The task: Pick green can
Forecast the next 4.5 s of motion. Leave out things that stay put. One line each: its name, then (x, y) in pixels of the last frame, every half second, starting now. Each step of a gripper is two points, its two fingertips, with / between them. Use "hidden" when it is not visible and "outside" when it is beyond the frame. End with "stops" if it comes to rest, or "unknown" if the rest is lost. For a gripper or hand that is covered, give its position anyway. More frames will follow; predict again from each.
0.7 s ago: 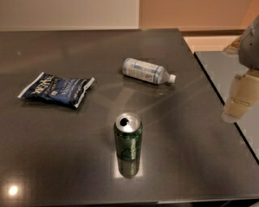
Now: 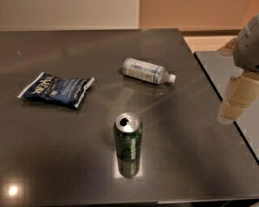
green soda can: (128, 136) (128, 136) (128, 136) (128, 136) (128, 136) (128, 136) (128, 136) (127, 131) (127, 122) (128, 105)
robot gripper: (216, 54)/(223, 121) (194, 61)/(205, 130) (172, 69)/(187, 139) (156, 78)/(173, 148) (140, 88)/(160, 157) (126, 95)/(148, 165) (119, 103)/(136, 158) (118, 109)/(128, 144) (119, 102)/(127, 132) (120, 82)/(128, 115)

